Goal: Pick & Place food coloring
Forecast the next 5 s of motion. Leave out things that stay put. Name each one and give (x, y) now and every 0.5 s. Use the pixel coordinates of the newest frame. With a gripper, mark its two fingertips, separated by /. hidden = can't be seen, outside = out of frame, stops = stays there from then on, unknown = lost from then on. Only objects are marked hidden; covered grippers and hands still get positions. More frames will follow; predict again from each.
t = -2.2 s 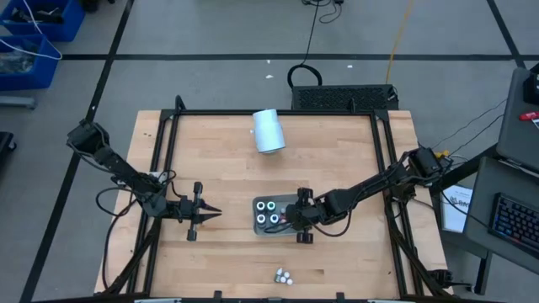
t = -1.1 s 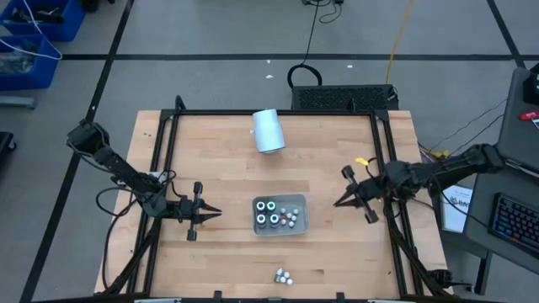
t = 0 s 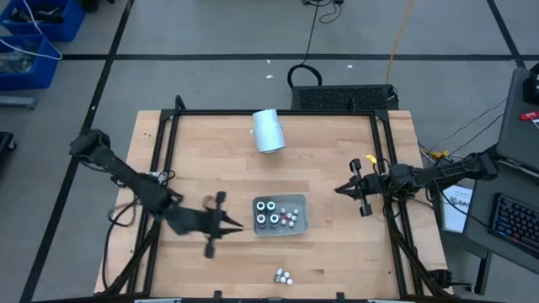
yellow food coloring bottle: (289, 280) (289, 280) hidden hidden hidden hidden hidden hidden hidden (252, 221) (231, 207)
robot's left gripper: (244, 227)/(244, 230) (290, 282)/(289, 285) (303, 275)/(298, 287) (297, 277)/(290, 290) (296, 277)/(289, 289) (295, 275)/(288, 288) (293, 279)/(291, 283) (300, 283)/(298, 287) (287, 248)/(285, 253) (256, 216)/(255, 222) (218, 195)/(217, 199)

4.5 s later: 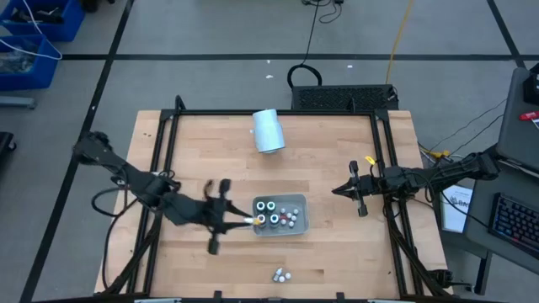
yellow food coloring bottle: (252, 221) (231, 207) (214, 196) hidden hidden hidden hidden hidden hidden hidden (300, 224)
robot's left gripper: (256, 216)/(255, 222) (218, 195)/(217, 199) (215, 194)/(214, 197) (237, 195)/(237, 199) (293, 218)/(292, 222) (301, 215)/(301, 218) (302, 218)/(302, 221) (302, 218)/(301, 222) (301, 218)/(301, 222) (303, 219)/(302, 228) (273, 199)/(271, 211)

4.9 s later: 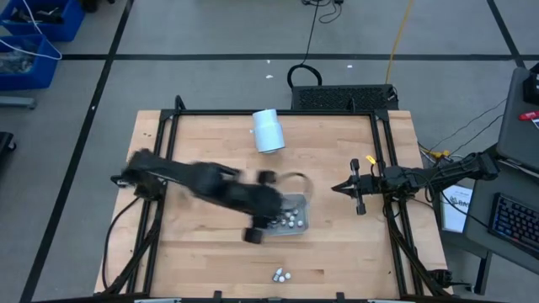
robot's left gripper: (285, 207)/(282, 219) (226, 185)/(227, 189) (214, 198)/(214, 198) (208, 201)/(207, 201) (205, 189)/(205, 189) (207, 188)/(207, 189) (209, 185)/(209, 186) stops
robot's right gripper: (332, 188)/(332, 188) (332, 188)/(332, 188) (332, 187)/(332, 187) (333, 187)/(333, 187) (332, 195)/(332, 195) (314, 231)/(314, 231) (289, 279)/(286, 272) (288, 282)/(284, 269) (288, 283)/(284, 272) stops

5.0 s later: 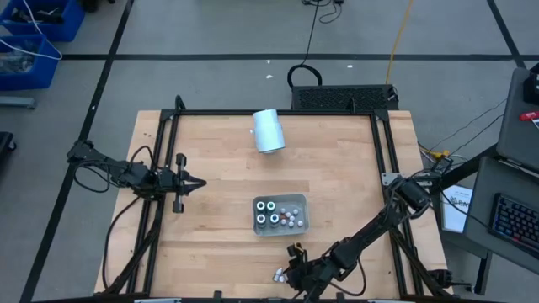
white-capped food coloring bottle: (288, 275) (288, 276) (287, 276) hidden (290, 216) (293, 220) stops
robot's right gripper: (286, 281)/(284, 273) (286, 281)/(284, 276) (287, 282)/(286, 278) (293, 252)/(292, 248) (287, 216)/(287, 213) (290, 221)/(290, 217) (291, 218)/(291, 215) (290, 222)/(290, 219) (291, 222)/(291, 218) (292, 221)/(292, 217) (295, 217)/(295, 214)

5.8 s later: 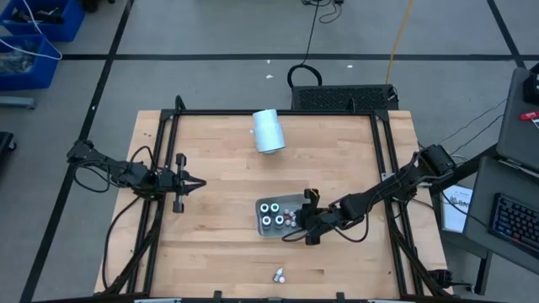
robot's left gripper: (208, 182)/(208, 184) (208, 182)/(208, 184) (208, 182)/(208, 184) (208, 181)/(208, 183) (213, 184)/(213, 186) (246, 224)/(245, 226) (282, 278)/(278, 289) (287, 272)/(283, 286) stops
robot's right gripper: (295, 217)/(295, 214) (296, 220)/(296, 214) (298, 216)/(298, 210) (328, 198)/(328, 198) (333, 201)/(333, 201) stops

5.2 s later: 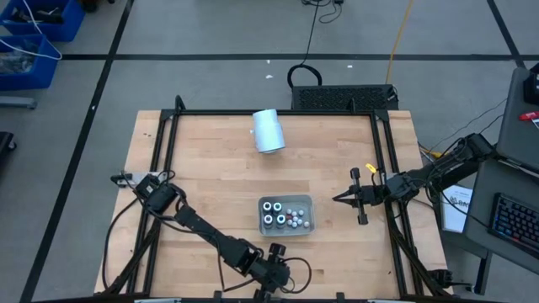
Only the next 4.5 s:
robot's left gripper: (287, 273)/(283, 285) (285, 274)/(283, 277) (258, 232)/(257, 236) (225, 203)/(225, 206) (246, 203)/(246, 206) (304, 215)/(304, 218) (308, 211)/(308, 214) (306, 212)/(306, 215) (309, 209)/(309, 217) (290, 218)/(288, 225)

